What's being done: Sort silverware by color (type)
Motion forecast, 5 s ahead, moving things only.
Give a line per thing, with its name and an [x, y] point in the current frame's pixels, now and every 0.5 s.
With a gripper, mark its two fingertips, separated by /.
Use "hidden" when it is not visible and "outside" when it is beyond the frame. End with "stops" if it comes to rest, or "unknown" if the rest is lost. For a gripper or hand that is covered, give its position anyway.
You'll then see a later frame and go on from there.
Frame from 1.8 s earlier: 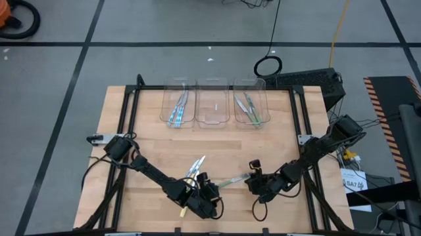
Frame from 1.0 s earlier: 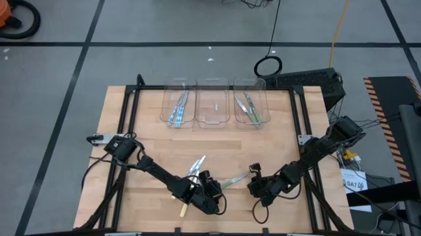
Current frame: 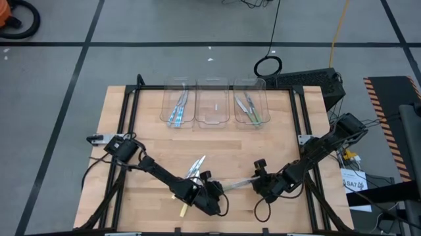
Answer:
robot's right gripper: [254, 184]/[252, 177] [253, 186]/[251, 178] [252, 187]/[250, 179] [252, 187]/[250, 179] [255, 184]/[253, 177] [256, 190]/[254, 182] [254, 193]/[252, 185] [248, 185]/[247, 177] [247, 174]/[247, 169] [249, 172]/[248, 171] [250, 173]/[250, 173]

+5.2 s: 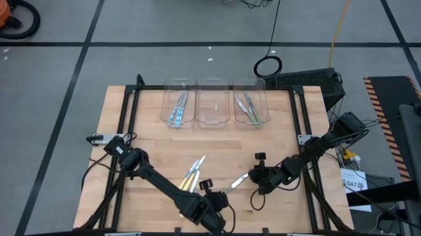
robot's right gripper: [250, 173]/[250, 173] [250, 174]/[250, 173] [250, 174]/[250, 174] [251, 183]/[251, 178] [255, 187]/[254, 181] [254, 185]/[252, 179] [254, 181]/[254, 174] [254, 189]/[254, 183] [253, 192]/[253, 185] [253, 195]/[253, 185] [253, 199]/[252, 189]

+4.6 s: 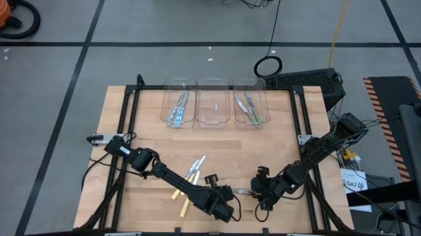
green-handled knife: [237, 191] [238, 190] [240, 190] [241, 186] [241, 185] [241, 185] [241, 186] [241, 186] [242, 185] [243, 184] [245, 183]
robot's left gripper: [222, 192]/[222, 192] [228, 194]/[229, 197] [228, 184]/[229, 190] [228, 180]/[229, 183] [231, 191]/[231, 191] [233, 181]/[233, 182] [233, 183]/[233, 184] [232, 184]/[233, 185] [231, 187]/[232, 190] [232, 177]/[233, 185] [232, 176]/[233, 182]
robot's right gripper: [252, 197]/[252, 187] [255, 201]/[253, 191] [261, 201]/[259, 191] [262, 197]/[260, 186] [260, 194]/[259, 184] [256, 198]/[254, 188] [257, 197]/[255, 190] [260, 189]/[259, 188] [263, 190]/[263, 190] [261, 194]/[261, 194] [262, 190]/[262, 190]

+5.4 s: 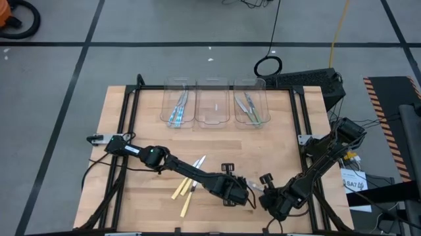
robot's left gripper: [232, 182]/[232, 182] [234, 180]/[234, 182] [236, 173]/[236, 180] [235, 175]/[235, 179] [233, 186]/[233, 188] [233, 186]/[233, 188] [233, 185]/[233, 187] [233, 184]/[234, 187] [234, 183]/[234, 186] [234, 181]/[234, 187] [234, 179]/[235, 188]
robot's right gripper: [263, 196]/[263, 196] [269, 196]/[269, 196] [275, 197]/[275, 197] [274, 198]/[274, 198] [273, 196]/[273, 196] [269, 195]/[269, 195] [265, 188]/[264, 184] [263, 186]/[263, 180] [265, 183]/[265, 183] stops

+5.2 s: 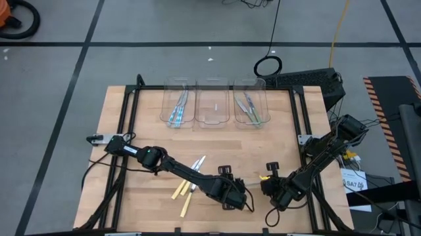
green-handled knife: [243, 185] [243, 185] [242, 186] [242, 186] [243, 186] [243, 186] [243, 186] [243, 186] [243, 186] [243, 178] [243, 167]
robot's left gripper: [232, 180]/[233, 188] [231, 182]/[233, 191] [230, 184]/[231, 193] [233, 182]/[234, 191] [233, 184]/[234, 189] [233, 184]/[233, 186] [233, 185]/[233, 187] [233, 186]/[233, 187] [233, 186]/[233, 188] [231, 178]/[232, 179] [228, 173]/[228, 174]
robot's right gripper: [265, 183]/[265, 183] [265, 183]/[265, 183] [265, 183]/[265, 183] [265, 183]/[265, 183] [265, 183]/[265, 183] [265, 185]/[265, 184] [265, 184]/[265, 184] [265, 184]/[265, 184] [267, 184]/[267, 184] [268, 177]/[268, 176] [271, 170]/[271, 165]

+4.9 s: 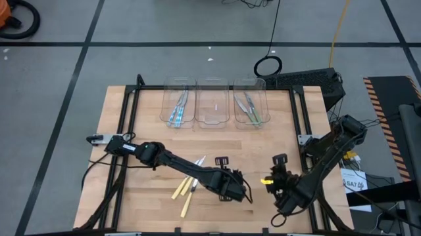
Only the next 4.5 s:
green-handled knife: [243, 171] [243, 155] [251, 150] [255, 160] [245, 170] [246, 172] [247, 174] [248, 178] [251, 175] [251, 180]
robot's left gripper: [229, 174]/[229, 175] [222, 162]/[223, 164] [235, 154]/[236, 156] [238, 162]/[239, 163] [231, 169]/[232, 171] [232, 175]/[233, 177] [235, 175]/[236, 177] [235, 178]/[236, 179] [237, 176]/[238, 178] [236, 176]/[240, 182]
robot's right gripper: [271, 171]/[271, 167] [266, 176]/[268, 170] [258, 169]/[262, 163] [255, 156]/[259, 151] [257, 164]/[258, 158] [248, 185]/[247, 179] [241, 185]/[240, 175] [238, 180]/[238, 171] [239, 183]/[239, 177] [240, 180]/[240, 178]

